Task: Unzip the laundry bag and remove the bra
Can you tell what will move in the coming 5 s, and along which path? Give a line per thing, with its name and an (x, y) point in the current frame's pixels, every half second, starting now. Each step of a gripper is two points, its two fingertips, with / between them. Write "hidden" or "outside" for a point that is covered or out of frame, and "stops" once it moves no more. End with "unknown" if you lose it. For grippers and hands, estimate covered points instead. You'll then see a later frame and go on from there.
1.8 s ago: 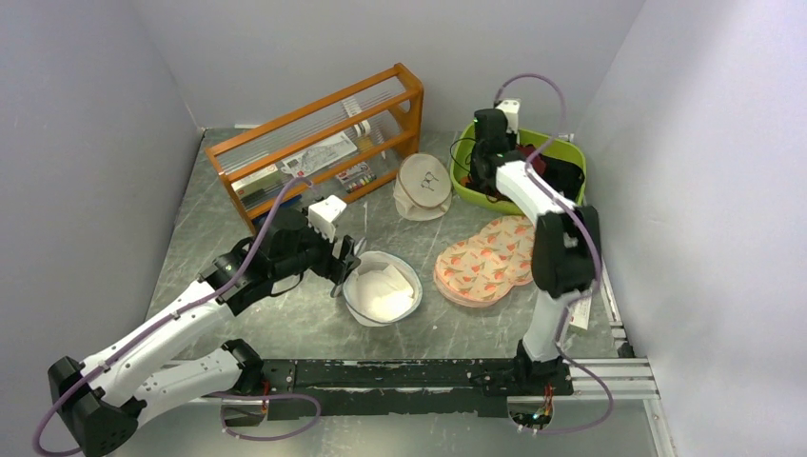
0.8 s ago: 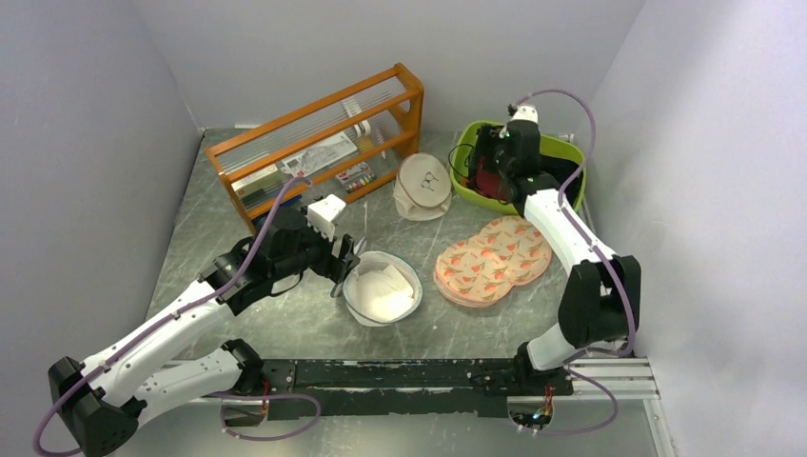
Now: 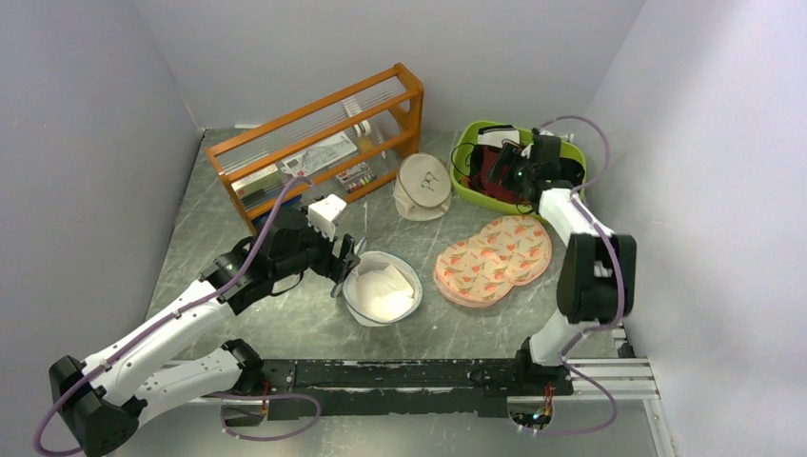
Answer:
white bra: (383, 290) (383, 290) (382, 290) (380, 292) (380, 293) hidden (380, 295) (381, 293) (386, 286) (390, 278) (393, 269)
robot's left gripper: (333, 239)/(358, 258) (334, 240)/(359, 259) (342, 254)/(358, 265) (355, 265)/(356, 265) stops
robot's right gripper: (487, 173)/(510, 183) (434, 204)/(460, 202) (392, 272)/(409, 259) (372, 290)/(383, 282) (373, 290)/(403, 274) (373, 296)/(405, 279) (377, 282)/(379, 281) (378, 276)/(380, 275) (389, 262)/(390, 262) (375, 271)/(376, 270) (394, 248)/(395, 247)

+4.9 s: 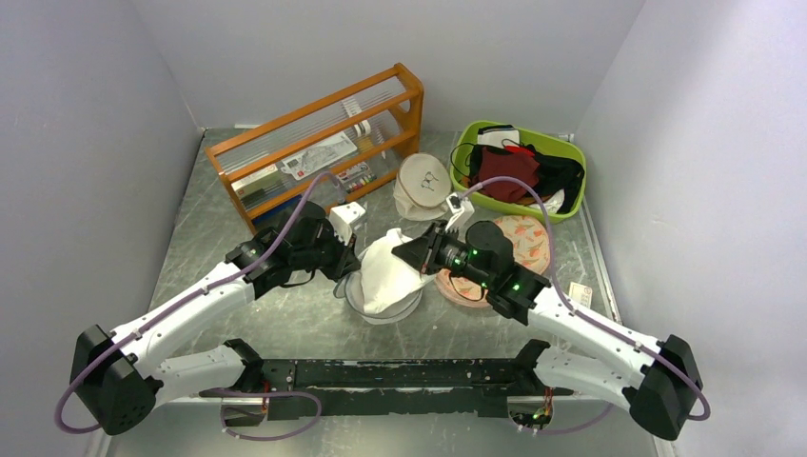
white mesh laundry bag: (381, 288) (378, 295) (377, 296) (377, 294) (377, 294) (377, 294) (377, 294) (377, 294) (377, 294) (394, 291) (404, 292)
white bra: (392, 271) (398, 254) (419, 236) (456, 204) (495, 175) (512, 172) stops
robot's left gripper: (360, 264)/(361, 265) (360, 265)/(360, 266) (355, 260)/(364, 269) (343, 246)/(364, 266) (336, 240)/(359, 259) (334, 239)/(358, 258) (332, 237)/(357, 256) (322, 231)/(349, 249) (322, 232)/(349, 249) (326, 239)/(353, 251) (334, 292)/(354, 286)
robot's right gripper: (394, 249)/(395, 249) (411, 226)/(412, 225) (436, 221)/(437, 221) (468, 189)/(470, 190) (529, 152)/(530, 153) (529, 182)/(530, 183) (532, 160)/(559, 181) (412, 226)/(442, 221) (392, 297)/(420, 285) (442, 285)/(445, 285) (452, 281)/(455, 281)

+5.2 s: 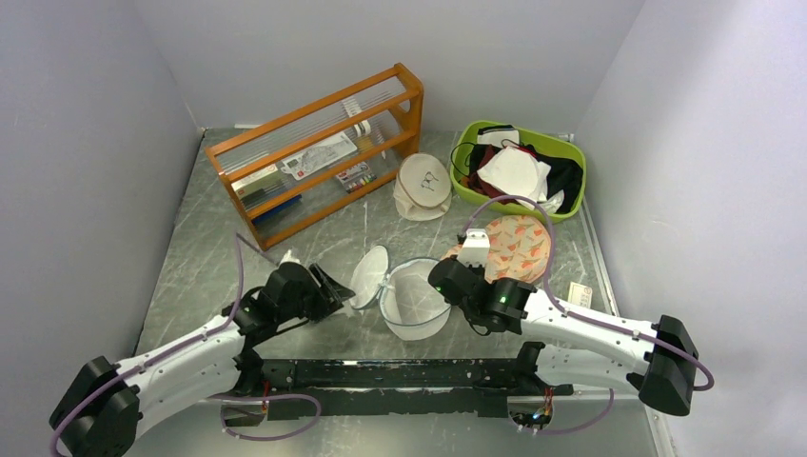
white mesh laundry bag: (405, 294) (406, 293) (408, 292) (406, 283) (376, 266) (373, 266) (374, 273) (381, 283) (382, 292) stops
robot's left gripper: (341, 303)/(353, 292) (348, 309)/(355, 298) (362, 301)/(363, 297) (354, 267)/(354, 267) (314, 228)/(314, 228) (324, 230)/(324, 230) (343, 248)/(343, 248) (379, 288)/(379, 288) (398, 305)/(398, 305) (389, 285)/(401, 297) (366, 280)/(390, 297)
robot's right gripper: (451, 280)/(454, 280) (450, 280)/(453, 280) (449, 280)/(452, 280) (446, 281)/(449, 281) (415, 264)/(418, 263) (405, 252)/(412, 251) (414, 243)/(441, 238) (443, 234)/(474, 232) (444, 240)/(475, 237) (448, 239)/(479, 238) (438, 245)/(475, 240)

